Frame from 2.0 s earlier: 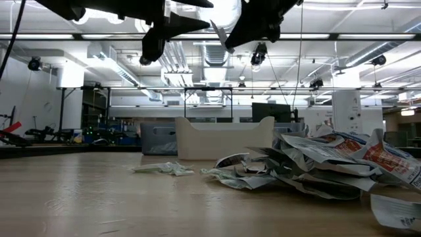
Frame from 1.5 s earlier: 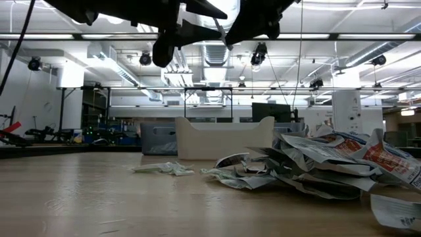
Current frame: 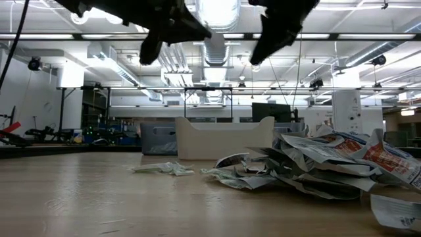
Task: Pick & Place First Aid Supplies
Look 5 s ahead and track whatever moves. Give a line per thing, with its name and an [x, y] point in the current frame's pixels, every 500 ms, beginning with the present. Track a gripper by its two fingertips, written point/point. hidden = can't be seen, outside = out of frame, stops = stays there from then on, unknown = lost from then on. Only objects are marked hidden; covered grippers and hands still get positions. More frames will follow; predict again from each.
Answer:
small white packet: [214, 43] [179, 36] [175, 67] [166, 107] [166, 119] [169, 125] [170, 132] hidden hidden hidden hidden
robot's left gripper: [210, 34]/[210, 34] [176, 32]/[176, 32] [172, 63]/[172, 63] [172, 107]/[172, 107] [171, 118]/[171, 118] [173, 124]/[173, 124] [171, 129]/[171, 129] [169, 132]/[168, 133] [162, 104]/[163, 105] [169, 70]/[172, 64] [202, 36]/[204, 23]
robot's right gripper: [252, 63]/[253, 64] [278, 78]/[278, 78] [296, 50]/[296, 52] [307, 49]/[306, 51] [306, 49]/[306, 52] [306, 49]/[306, 52] [306, 49]/[306, 52] [306, 49]/[306, 52] [307, 49]/[306, 51] [308, 49]/[307, 52] [313, 44]/[312, 47]

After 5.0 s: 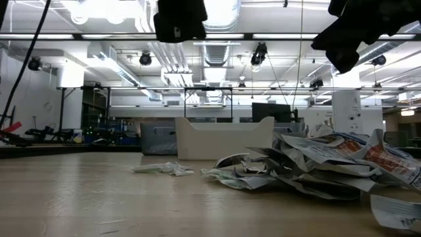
robot's left gripper: [202, 36]/[204, 23] [183, 96]/[185, 85] [137, 93]/[136, 83] [116, 72]/[113, 60] [112, 71]/[107, 61] [127, 51]/[122, 42] [104, 27]/[98, 17] [93, 35]/[87, 26] [91, 38]/[84, 29] stops
robot's right gripper: [313, 44]/[312, 47] [332, 19]/[329, 24] [330, 25]/[326, 31] [362, 78]/[357, 82] [403, 65]/[395, 71] [389, 93]/[385, 96] [396, 91]/[391, 95] outside/[419, 102] [413, 97]/[390, 106] [377, 103]/[362, 109] [368, 145]/[355, 145]

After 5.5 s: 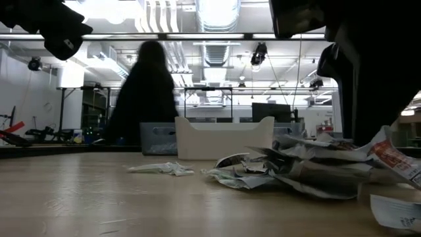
blue and orange striped packet: [353, 149] [354, 149] [351, 132] [324, 67] [210, 2] hidden hidden hidden hidden hidden hidden
robot's left gripper: [91, 37]/[85, 28] [91, 37]/[85, 28] [91, 37]/[85, 28] [91, 35]/[84, 26] [92, 19]/[84, 8] outside outside outside outside outside outside
robot's right gripper: [362, 144]/[353, 143] [355, 143]/[354, 143] [362, 123]/[362, 123] [326, 40]/[326, 40] outside outside outside outside outside outside outside

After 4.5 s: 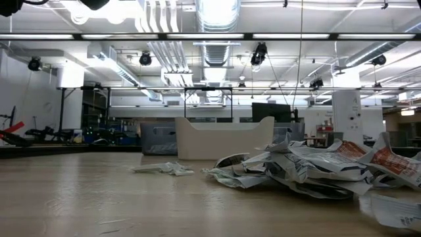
blue and orange striped packet: hidden hidden hidden [157, 5] [171, 63] [184, 97] [185, 114] [176, 124] hidden hidden hidden
robot's left gripper: outside outside outside [157, 0]/[157, 0] [171, 60]/[171, 60] [184, 94]/[184, 94] [183, 116]/[183, 116] [177, 129]/[177, 129] [172, 131]/[176, 131] [162, 109]/[168, 108] [169, 70]/[173, 65]
robot's right gripper: outside outside outside outside outside outside outside outside stops

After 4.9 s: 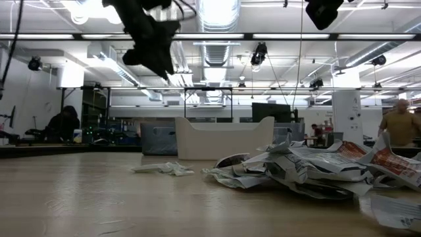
robot's left gripper: [166, 78]/[172, 74] [157, 40]/[158, 30] [146, 44]/[147, 34] [146, 43]/[146, 34] [134, 16]/[134, 7] [126, 15]/[123, 3] [123, 25]/[116, 12] [120, 47]/[114, 35] [118, 43]/[111, 31] stops
robot's right gripper: outside [325, 8]/[325, 8] [357, 76]/[357, 76] [369, 121]/[369, 121] [376, 123]/[375, 123] [386, 129]/[374, 137] [372, 163]/[365, 165] [367, 168]/[363, 169] [381, 178]/[378, 178] [365, 176]/[365, 176] [327, 148]/[327, 148]

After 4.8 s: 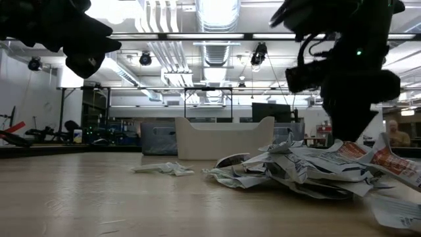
small grey sachet: hidden hidden [252, 65] [197, 24] [177, 11] [177, 10] [178, 11] [179, 17] [179, 39] [179, 65] [198, 76]
robot's left gripper: [118, 41]/[111, 29] [118, 40]/[111, 27] [123, 24]/[116, 8] [146, 15]/[143, 2] [155, 24]/[157, 15] [166, 17]/[170, 8] [177, 19]/[181, 10] [180, 15]/[181, 15] [178, 23]/[178, 23] [178, 62]/[178, 62] [172, 91]/[172, 91]
robot's right gripper: [338, 159]/[338, 159] [311, 129]/[311, 129] [235, 45]/[235, 45] [193, 19]/[193, 19] [181, 4]/[181, 4] [182, 4]/[182, 4] [182, 4]/[182, 4] [184, 9]/[184, 9] [195, 15]/[198, 15] [265, 42]/[266, 39] [285, 38]/[285, 37]

